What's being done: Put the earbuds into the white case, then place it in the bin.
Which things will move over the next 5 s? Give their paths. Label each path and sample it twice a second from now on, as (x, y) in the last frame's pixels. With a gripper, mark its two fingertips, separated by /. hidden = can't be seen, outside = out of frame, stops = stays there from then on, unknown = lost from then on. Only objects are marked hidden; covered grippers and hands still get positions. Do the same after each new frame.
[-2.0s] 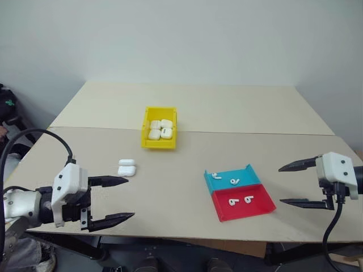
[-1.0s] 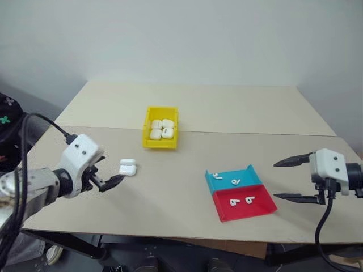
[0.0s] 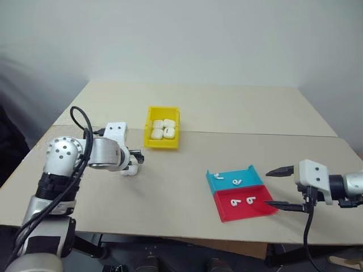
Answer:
white earbud charging case: (127, 168) (127, 168) (127, 168) (127, 168) (127, 168) (133, 156) (147, 147) (172, 164) (170, 176) stops
left gripper: (122, 157)/(143, 160) (120, 165)/(141, 167) (121, 167)/(141, 168) (121, 168)/(140, 169) (122, 169)/(140, 170) (124, 156)/(143, 161) (138, 144)/(158, 157) (166, 158)/(184, 176) (164, 170)/(182, 190) stops
right gripper: (265, 175)/(263, 202) (266, 176)/(264, 202) (267, 177)/(264, 203) (266, 177)/(264, 203) (266, 177)/(264, 203) (267, 173)/(265, 200) (266, 170)/(268, 197) (260, 181)/(273, 205) (253, 187)/(262, 204) (250, 193)/(255, 205) (249, 195)/(254, 205)

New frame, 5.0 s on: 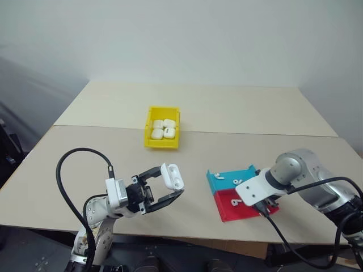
white earbud charging case: (172, 177) (171, 176) (171, 175) (172, 175) (172, 173) (181, 144) (200, 154) (201, 156) (196, 160) (189, 165) (171, 191)
white earbud: hidden hidden hidden hidden hidden (246, 138) (236, 118) (209, 143) (201, 150) (192, 158) (174, 184)
left gripper: (166, 169)/(184, 190) (165, 168)/(183, 189) (165, 168)/(183, 189) (166, 168)/(184, 188) (166, 167)/(184, 186) (174, 139)/(196, 163) (193, 147)/(213, 173) (195, 148)/(214, 177) (190, 153)/(208, 180) (183, 158)/(201, 185) (167, 182)/(180, 208)
right gripper: (249, 195)/(254, 205) (248, 196)/(253, 205) (249, 197)/(251, 203) (249, 197)/(251, 203) (249, 197)/(251, 203) (242, 134)/(242, 144) (230, 112)/(230, 125) (203, 137)/(205, 150) (206, 133)/(208, 151) (211, 127)/(213, 151) (221, 156)/(226, 169)

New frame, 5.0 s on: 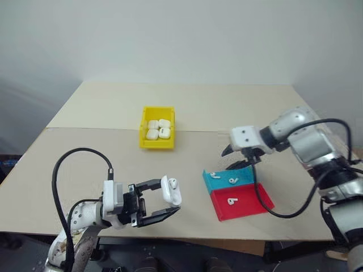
white earbud charging case: (171, 191) (172, 196) (174, 198) (175, 198) (175, 198) (176, 198) (176, 198) (176, 199) (176, 201) stops
white earbud: (174, 184) (174, 188) (176, 190) (177, 190) (178, 191) (178, 191) (178, 191) (178, 192) (178, 193) stops
left gripper: (167, 182)/(180, 208) (168, 187)/(181, 212) (170, 188)/(183, 213) (171, 188)/(184, 214) (171, 188)/(184, 214) (172, 189)/(185, 214) (172, 189)/(185, 214) (172, 190)/(185, 215) (172, 191)/(185, 215) stops
right gripper: (221, 156)/(226, 169) (214, 163)/(220, 175) (212, 170)/(217, 179) (212, 172)/(216, 180) (229, 173)/(233, 182) (231, 175)/(236, 182) (234, 165)/(244, 175) (234, 173)/(246, 179) (231, 178)/(243, 182) (229, 177)/(241, 182) (225, 179)/(238, 183)

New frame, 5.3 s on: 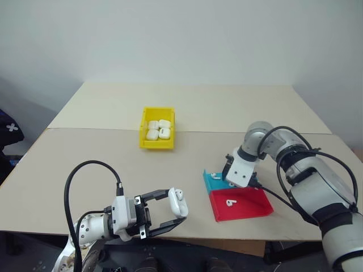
white earbud: (232, 184) (231, 183) (230, 183) (227, 182) (226, 182) stops
right gripper: (223, 180)/(236, 184) (223, 177)/(234, 185) (223, 177)/(233, 185) (222, 177)/(231, 183) stops

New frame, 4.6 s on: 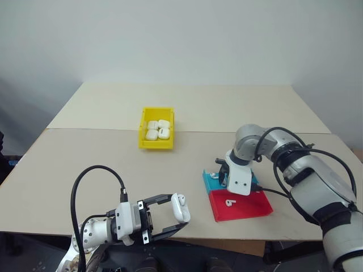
white earbud charging case: (181, 208) (181, 208) (181, 208) (182, 204) (185, 172) (193, 161) (195, 159) (194, 160) (194, 161) (197, 160) (204, 157)
white earbud: (182, 201) (182, 201) (182, 201) (183, 196) (186, 165) (194, 154) (196, 152) (195, 153) (195, 153) (199, 154) hidden
white earbud: (224, 183) (224, 183) (225, 183) (223, 180) (222, 150) (219, 136) (206, 150) (201, 161) (200, 165) (202, 165) hidden
left gripper: (177, 197)/(189, 223) (177, 197)/(189, 223) (177, 197)/(189, 223) (178, 193)/(190, 219) (179, 164)/(195, 187) (187, 154)/(204, 177) (189, 152)/(206, 176) (189, 153)/(206, 177) (188, 154)/(205, 178) (191, 153)/(207, 177) (197, 148)/(213, 172)
right gripper: (220, 184)/(229, 185) (220, 184)/(229, 185) (221, 184)/(227, 185) (220, 180)/(226, 182) (219, 146)/(222, 154) (216, 129)/(217, 140) (204, 144)/(204, 154) (199, 154)/(198, 164) (198, 159)/(196, 175) (206, 132)/(207, 148) (182, 145)/(180, 151)

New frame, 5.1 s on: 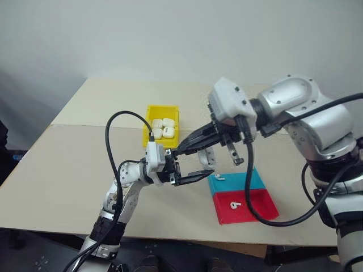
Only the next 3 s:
white earbud charging case: (206, 156) (205, 156) (191, 144) (169, 131) (163, 131) (160, 136) (158, 138)
left gripper: (199, 147)/(214, 171) (200, 147)/(213, 170) (184, 137)/(198, 152) (160, 128)/(176, 132) (137, 131)/(156, 140) (110, 146)/(129, 167) (92, 161)/(111, 186)
right gripper: (175, 150)/(173, 154) (189, 142)/(189, 144) (203, 121)/(203, 124) (218, 129)/(218, 131) (238, 140)/(238, 142) (268, 154)/(268, 156) (284, 160)/(284, 163)

